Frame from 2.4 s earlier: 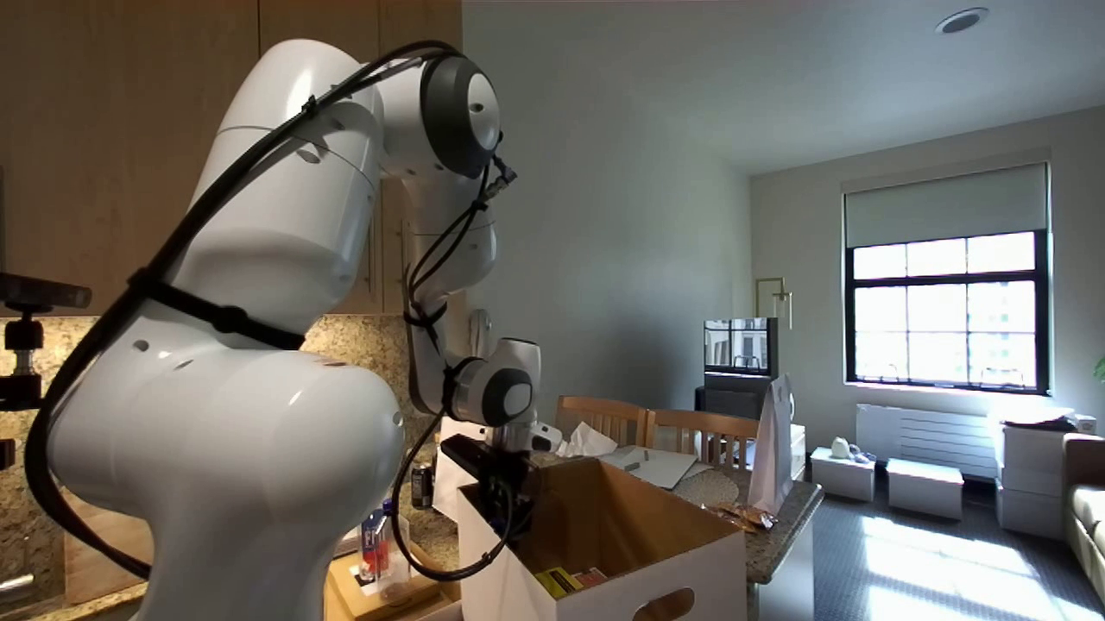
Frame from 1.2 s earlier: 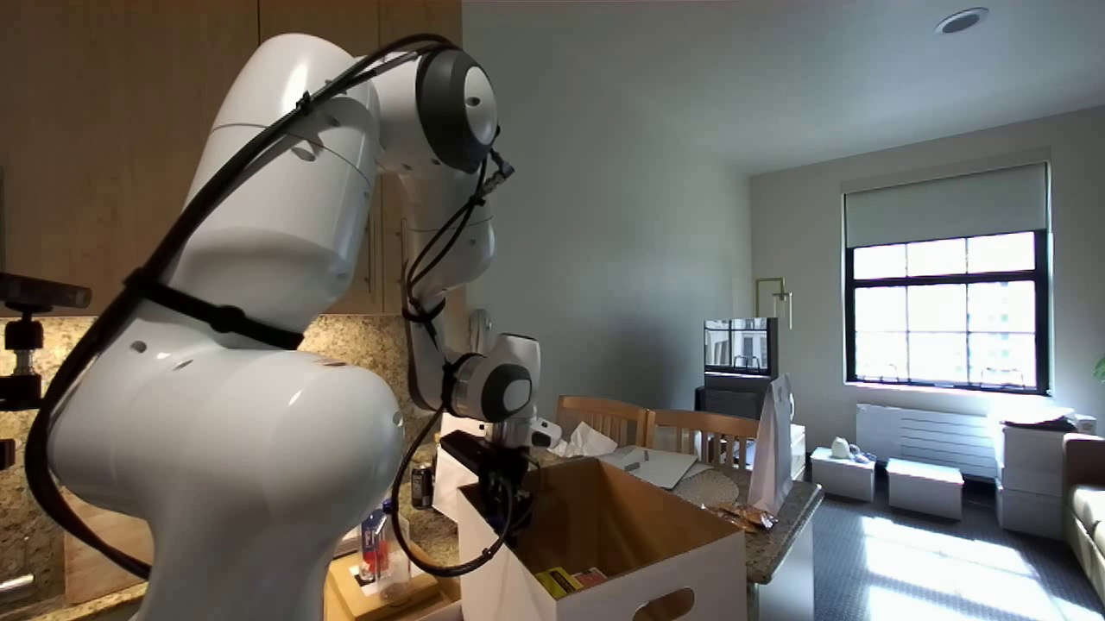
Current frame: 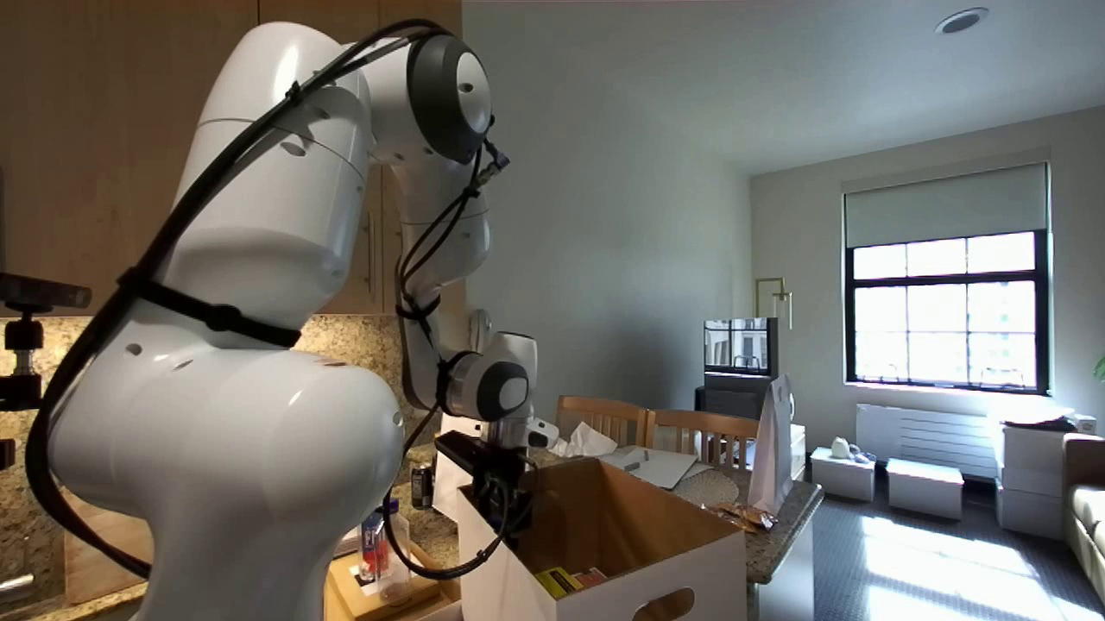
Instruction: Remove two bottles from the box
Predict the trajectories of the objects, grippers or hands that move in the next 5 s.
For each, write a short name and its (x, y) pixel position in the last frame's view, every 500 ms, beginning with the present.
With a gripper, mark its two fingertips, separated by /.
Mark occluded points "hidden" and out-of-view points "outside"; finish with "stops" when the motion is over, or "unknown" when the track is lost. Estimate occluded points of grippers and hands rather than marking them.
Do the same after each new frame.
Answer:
clear water bottle with blue cap: hidden hidden hidden hidden (506, 574) (512, 549) (530, 502) (524, 419) (500, 415) (475, 416) (433, 409)
gripper: (509, 550)/(483, 527) (506, 546)/(484, 527) (499, 543)/(489, 534) (499, 543)/(489, 534) (500, 536)/(489, 528) (508, 514)/(497, 506) (525, 459)/(512, 453) (517, 377)/(503, 377) (485, 355)/(470, 358) (470, 374)/(454, 378) (431, 365)/(413, 370)

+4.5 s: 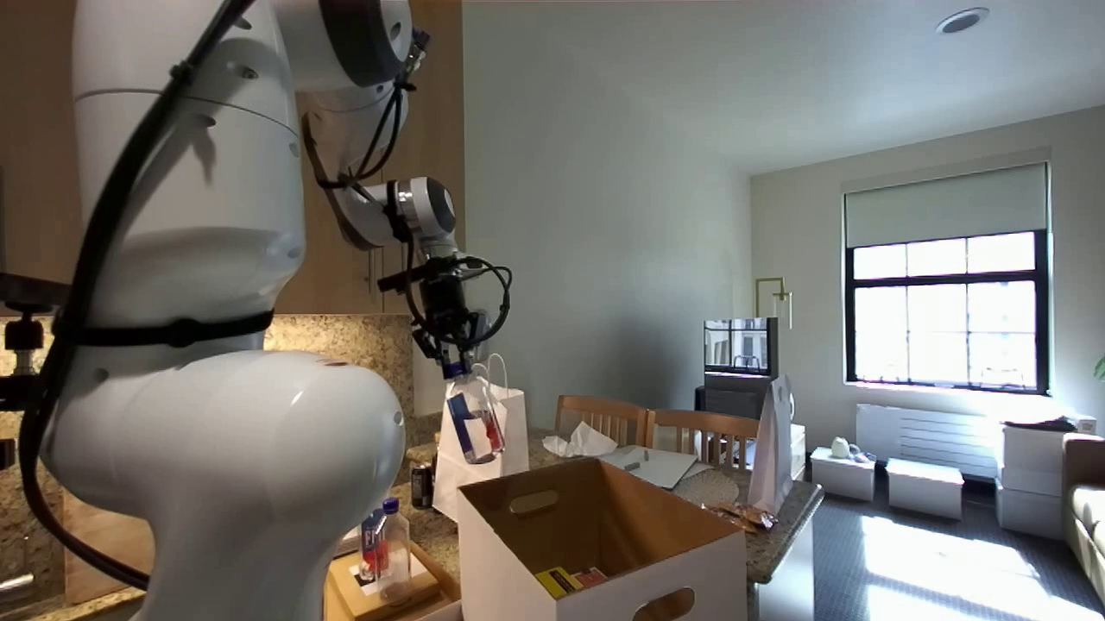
clear water bottle with blue cap: (473, 416) (431, 410) (399, 430) (387, 491) (386, 532) (388, 557) (395, 565) (403, 568) (413, 574) (420, 577) (421, 578)
gripper: (468, 374)/(452, 379) (428, 365)/(410, 370) (400, 395)/(382, 397) (393, 454)/(374, 455) (395, 491)/(377, 490) (400, 514)/(383, 512) (406, 525)/(391, 521) (411, 528)/(396, 525) (417, 531)/(402, 530) (428, 532)/(402, 530) (436, 526)/(396, 523)

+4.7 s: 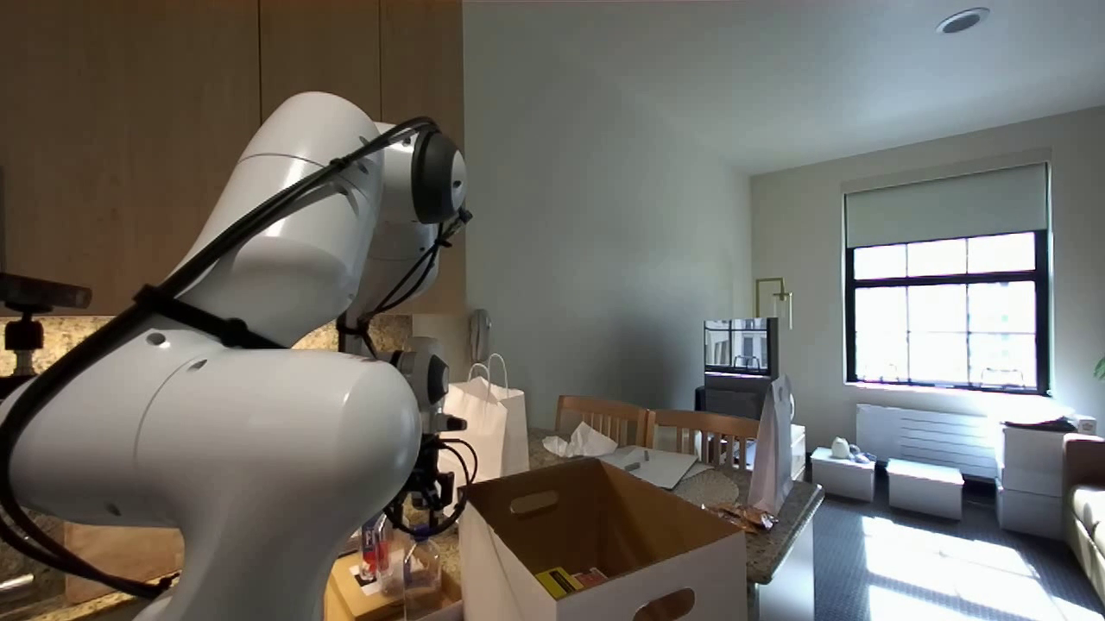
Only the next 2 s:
gripper: (432, 531)/(399, 528) (437, 520)/(396, 518) (453, 443)/(414, 445) (516, 384)/(477, 383) (582, 376)/(535, 371)

